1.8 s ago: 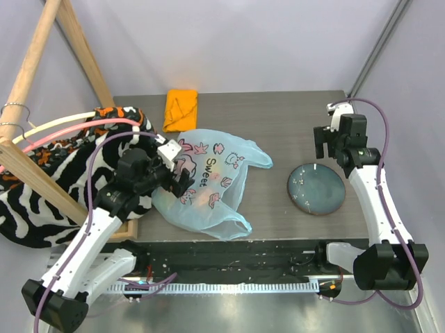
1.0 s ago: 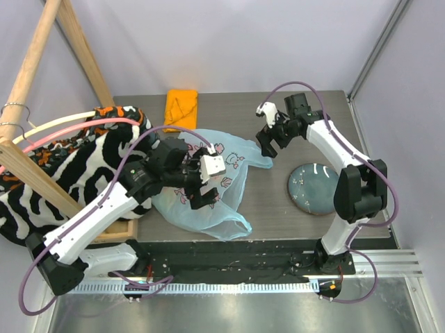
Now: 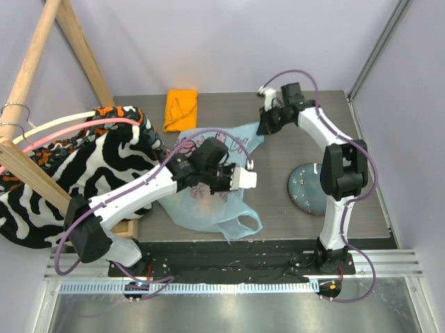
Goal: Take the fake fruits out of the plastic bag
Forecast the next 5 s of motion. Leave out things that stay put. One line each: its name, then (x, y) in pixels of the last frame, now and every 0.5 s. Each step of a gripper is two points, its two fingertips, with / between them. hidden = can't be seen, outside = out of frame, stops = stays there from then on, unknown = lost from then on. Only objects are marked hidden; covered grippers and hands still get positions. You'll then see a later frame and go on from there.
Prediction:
light blue plastic bag: (211, 180) (246, 141) (247, 143) (245, 144) (242, 140) (259, 116) (269, 117) (265, 144) stops
robot's left gripper: (234, 187)/(234, 187) (250, 164)/(247, 191) (285, 163)/(286, 180) (280, 183)/(280, 197) (269, 177)/(269, 177) (239, 82)/(239, 82) (216, 156)/(222, 176) (215, 142)/(227, 164) (249, 196)/(262, 212) (260, 193)/(280, 200) (270, 192)/(270, 192)
robot's right gripper: (259, 133)/(259, 133) (280, 108)/(280, 108) (285, 113)/(285, 113) (290, 113)/(290, 113) (290, 106)/(290, 106) (314, 74)/(315, 74) (312, 117)/(321, 120) (312, 146)/(321, 139) (289, 172)/(292, 169) (281, 166)/(285, 163) (285, 167)/(289, 165)

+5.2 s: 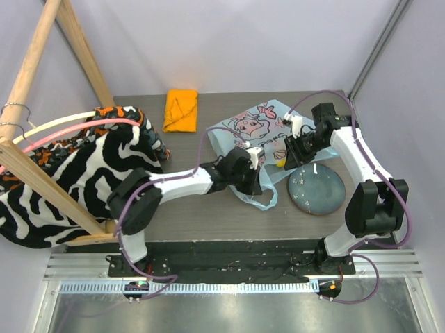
light blue plastic bag: (265, 145) (265, 144) (267, 143) (267, 143) (261, 148) (253, 148) (256, 147) (255, 145) (253, 142) (245, 142) (238, 142)
yellow toy mango: (282, 160) hidden hidden hidden (276, 163) (272, 160) (272, 161) (271, 161) (269, 161) (262, 159) (254, 157)
robot's left gripper: (262, 193)/(262, 193) (266, 207)/(270, 221) (270, 216)/(270, 216) (255, 167)/(255, 167) (240, 177)/(240, 177) (232, 168)/(232, 168) (225, 147)/(225, 147) (227, 143)/(227, 143) (224, 153)/(224, 153) (225, 159)/(225, 159) (220, 158)/(220, 158)
robot's right gripper: (285, 169)/(290, 166) (285, 171)/(290, 168) (285, 170)/(290, 167) (266, 170)/(270, 167) (247, 163)/(257, 160) (239, 132)/(254, 130) (237, 145)/(247, 145) (237, 163)/(243, 165) (233, 146)/(249, 156) (213, 142)/(228, 152) (224, 141)/(227, 143)

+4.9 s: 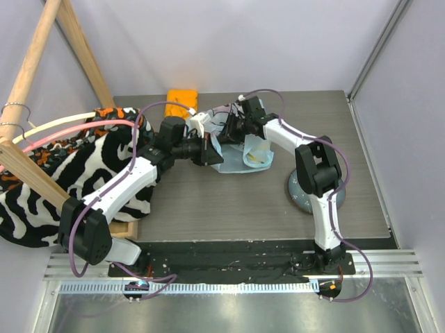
yellow toy mango: (256, 157) (249, 155) (242, 153) (240, 156) (242, 163) (243, 164) (243, 165) (244, 163) (248, 162) (250, 159) (250, 153)
robot's left gripper: (223, 159)/(223, 159) (214, 150)/(214, 150) (221, 142)/(221, 142) (215, 176)/(215, 176) (214, 174)/(214, 174) (216, 164)/(216, 164) (218, 156)/(218, 156) (215, 158)/(215, 158) (214, 166)/(214, 166) stops
robot's right gripper: (218, 141)/(222, 143) (233, 149)/(238, 150) (221, 158)/(228, 158) (225, 154)/(233, 153) (214, 146)/(232, 147) (218, 145)/(236, 147) (226, 156)/(232, 154) (233, 161)/(238, 159) (232, 135)/(244, 133) (219, 137)/(233, 138) (215, 128)/(225, 131)

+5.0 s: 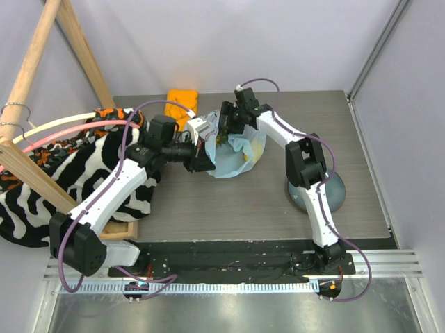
light blue plastic bag: (233, 144) (231, 145) (231, 152) (226, 159) (229, 137) (241, 128) (235, 135) (233, 133) (231, 135) (230, 138) (229, 139)
toy pineapple: (218, 142) (221, 151) (224, 157) (225, 158) (237, 116) (238, 97) (240, 115) (305, 110) (328, 133) (324, 159) (314, 173)
yellow toy mango: (250, 153) (252, 156) (253, 166) (248, 183) (250, 166) (265, 147) (253, 158) (242, 161) stops
green-yellow toy mango: hidden hidden (217, 139) hidden hidden hidden (225, 134) (229, 128) stops
red toy pepper: hidden hidden hidden (244, 171) hidden (261, 136) (254, 142) hidden (252, 142) stops
toy peach: hidden hidden hidden (238, 159) hidden (245, 130) hidden (247, 130) stops
robot's left gripper: (216, 167)/(216, 167) (216, 165)/(216, 165) (209, 139)/(209, 139) (205, 138)/(205, 138) (206, 137)/(206, 137) (208, 136)/(208, 136) (204, 117)/(204, 117) (204, 101)/(204, 101) (207, 108)/(207, 108) (206, 114)/(206, 114) (205, 118)/(205, 118)
robot's right gripper: (215, 129)/(227, 132) (222, 130)/(222, 130) (225, 137)/(225, 137) (227, 141)/(227, 141) (237, 97)/(237, 97) (250, 76)/(250, 76) (245, 85)/(245, 85) (304, 92)/(304, 92) (352, 107)/(352, 107) (328, 151)/(328, 151) (317, 154)/(317, 154)

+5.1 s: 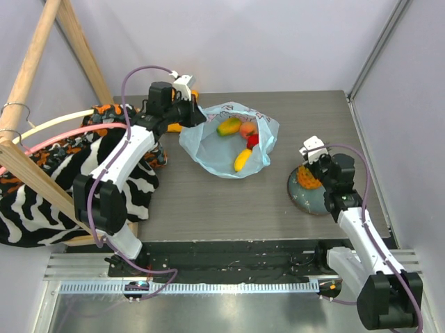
toy pineapple: (311, 175) (312, 176) (313, 181) (314, 194) (328, 205) hidden (332, 210) stops
yellow toy mango: (242, 160) (242, 160) (242, 160) (244, 161) (243, 161) (243, 161) (244, 161) (237, 157) (310, 137) (326, 163) (324, 174)
zebra-print garment on pink hanger: (76, 186) (76, 187) (73, 190) (68, 197) (67, 200) (67, 200) (68, 200) (69, 197) stops
orange camouflage garment on cream hanger: (80, 151) (79, 152) (79, 157) (77, 164) (76, 168) (76, 168) (77, 168) (77, 165) (77, 163) stops
robot's left gripper: (205, 118)/(205, 118) (206, 120)/(206, 120) (209, 132)/(209, 132) (208, 140)/(208, 140) (208, 151)/(209, 151) (209, 151)/(209, 151) (208, 151)/(208, 151) (207, 135)/(207, 135) (203, 131)/(203, 131) (201, 134)/(201, 134) (201, 135)/(201, 135)
robot's right gripper: (312, 156)/(315, 154) (306, 142)/(329, 126) (234, 154)/(238, 148) (235, 149)/(248, 143) (238, 158)/(252, 154) (237, 155)/(252, 152) (238, 163)/(252, 160) (230, 162)/(239, 151) (307, 138)/(320, 126) (321, 173)/(328, 162) (320, 185)/(325, 174)

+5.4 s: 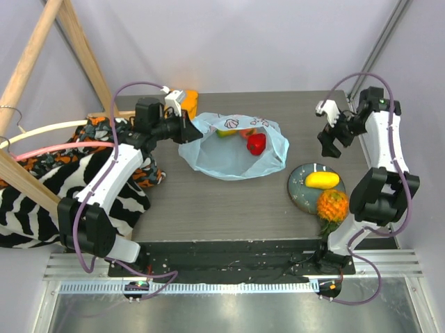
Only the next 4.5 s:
light blue plastic bag: (234, 146) (231, 144) (236, 146) (241, 148) (243, 149) (238, 146) (235, 145) (236, 146) (237, 144) (235, 142)
zebra-print garment on pink hanger: (71, 196) (70, 197) (66, 205) (65, 209) (66, 206) (67, 205) (66, 206) stops
orange camouflage garment on cream hanger: (78, 161) (78, 161) (75, 169) stops
robot's left gripper: (202, 134)/(202, 134) (204, 130)/(204, 130) (202, 142)/(202, 142) (205, 144)/(205, 144) (205, 137)/(205, 137) (205, 135)/(205, 135) (204, 139)/(204, 139) (204, 140)/(204, 140) (204, 140)/(204, 140) (205, 144)/(205, 144)
robot's right gripper: (321, 155)/(331, 136) (244, 154)/(251, 136) (246, 141)/(260, 129) (248, 133)/(261, 117) (242, 153)/(249, 145) (248, 145)/(264, 133) (252, 143)/(264, 135) (256, 139)/(258, 138) (244, 154)/(255, 146) (244, 147)/(264, 143)

